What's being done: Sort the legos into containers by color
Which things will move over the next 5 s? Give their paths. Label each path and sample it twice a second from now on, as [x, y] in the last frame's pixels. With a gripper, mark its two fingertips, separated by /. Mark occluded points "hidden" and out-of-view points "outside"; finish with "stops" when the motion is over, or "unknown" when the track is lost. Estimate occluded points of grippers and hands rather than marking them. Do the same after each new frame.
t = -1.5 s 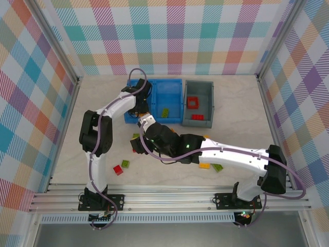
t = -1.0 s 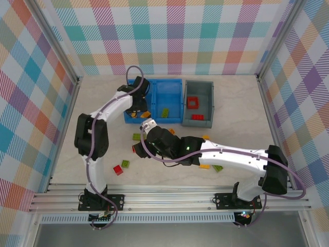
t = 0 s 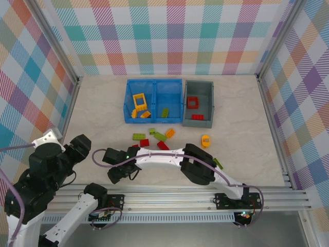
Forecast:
robot's left gripper: [77, 143]/[86, 136] [77, 145]/[86, 139] [100, 138]/[109, 133] [164, 132]/[175, 132] [178, 133]/[190, 134] [173, 140]/[185, 141] [120, 153]/[134, 147] [117, 165]/[129, 157] [118, 166]/[124, 162] [140, 137]/[145, 135] [169, 115]/[175, 114]
robot's right gripper: [115, 178]/[126, 171] [116, 174]/[122, 170] [137, 154]/[143, 151] [195, 115]/[202, 116] [193, 113]/[202, 114] [193, 101]/[205, 103] [178, 128]/[190, 126] [155, 167]/[166, 158] [153, 166]/[163, 158] [171, 147]/[183, 143] [186, 133]/[199, 133]

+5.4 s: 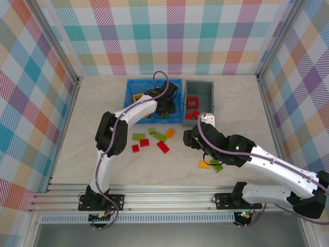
long red brick: [163, 147] [163, 147] [163, 147] [163, 147] hidden hidden hidden [202, 107] stops
robot's left gripper: [165, 112]/[172, 110] [165, 113]/[173, 112] [162, 114]/[172, 113] [122, 143]/[131, 139] [113, 148]/[122, 143] [121, 146]/[130, 143] [167, 131]/[177, 131] [182, 128]/[193, 128] [184, 129]/[194, 130] [194, 137]/[208, 138] [200, 140]/[214, 142]
robot's right gripper: [187, 133]/[200, 133] [188, 136]/[201, 136] [183, 146]/[196, 144] [160, 153]/[173, 147] [160, 149]/[166, 145] [165, 147]/[170, 145] [197, 115]/[202, 115] [198, 104]/[204, 104] [196, 103]/[204, 103] [209, 97]/[219, 98] [223, 129]/[235, 130]

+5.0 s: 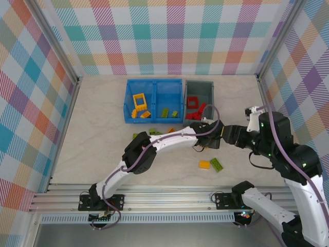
robot's left gripper: [200, 140]/[214, 142] [202, 141]/[209, 142] [177, 124]/[185, 124] [139, 101]/[145, 99] [143, 96]/[148, 93] [142, 98]/[149, 94] [135, 90]/[142, 86] [113, 129]/[121, 124] [108, 146]/[116, 141] stops
robot's right gripper: [223, 128]/[235, 129] [222, 132]/[233, 133] [208, 136]/[218, 133] [155, 139]/[163, 133] [139, 121]/[148, 116] [139, 120]/[148, 115] [142, 124]/[151, 119] [144, 146]/[155, 141] [146, 150]/[155, 141] [144, 146]/[150, 136] [142, 147]/[146, 139]

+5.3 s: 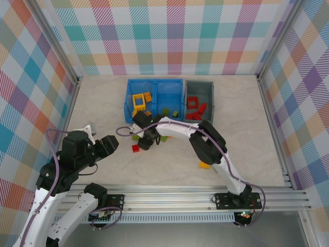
red rectangular brick: hidden [148, 143] hidden hidden [205, 117] [204, 117] [204, 117] [204, 117] [204, 117] hidden hidden
robot's left gripper: [108, 144]/[117, 139] [111, 143]/[119, 138] [158, 130]/[167, 129] [186, 132]/[196, 134] [185, 133]/[196, 134] [205, 162]/[216, 161] [216, 171]/[228, 167] [214, 169]/[223, 165] [215, 164]/[220, 161] [191, 127]/[196, 124] [166, 101]/[171, 100]
robot's right gripper: [143, 146]/[147, 139] [151, 147]/[154, 142] [193, 117]/[199, 116] [199, 113]/[205, 113] [197, 113]/[207, 113] [212, 100]/[226, 101] [229, 123]/[243, 123] [229, 126]/[242, 126] [230, 128]/[243, 128] [218, 124]/[228, 123] [179, 133]/[188, 130]

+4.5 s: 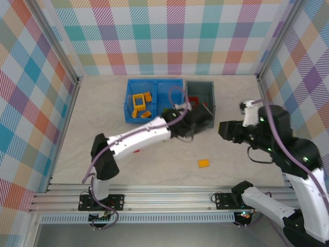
robot's left gripper: [192, 128]/[197, 126] [166, 102]/[171, 100] [166, 104]/[171, 102] [163, 102]/[172, 100] [138, 100]/[146, 96] [102, 144]/[109, 139] [92, 155]/[100, 151] [96, 156]/[103, 151] [141, 141]/[148, 140] [184, 129]/[193, 129] [189, 122]/[197, 123]
robot's right gripper: [218, 124]/[228, 123] [179, 133]/[188, 130] [176, 129]/[185, 126] [173, 129]/[182, 126] [165, 138]/[173, 134] [137, 147]/[148, 142] [130, 150]/[141, 146] [137, 149]/[142, 147] [182, 119]/[188, 119] [196, 95]/[202, 97] [198, 94]/[204, 96]

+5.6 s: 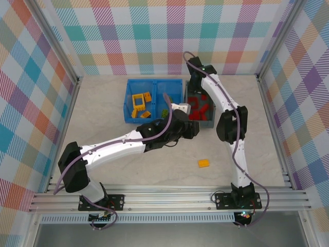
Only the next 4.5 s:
robot's left gripper: [189, 125]/[197, 125] [159, 132]/[168, 131] [127, 133]/[141, 130] [131, 137]/[146, 137] [131, 135]/[144, 135] [130, 132]/[141, 132] [157, 103]/[169, 103] [161, 92]/[171, 92] [167, 96]/[176, 96] [166, 96]/[177, 96]
robot's right gripper: [195, 90]/[203, 92] [188, 91]/[197, 91] [167, 148]/[177, 142] [165, 151]/[175, 145] [165, 151]/[175, 146] [168, 147]/[178, 142] [177, 124]/[187, 124] [179, 117]/[189, 118] stops

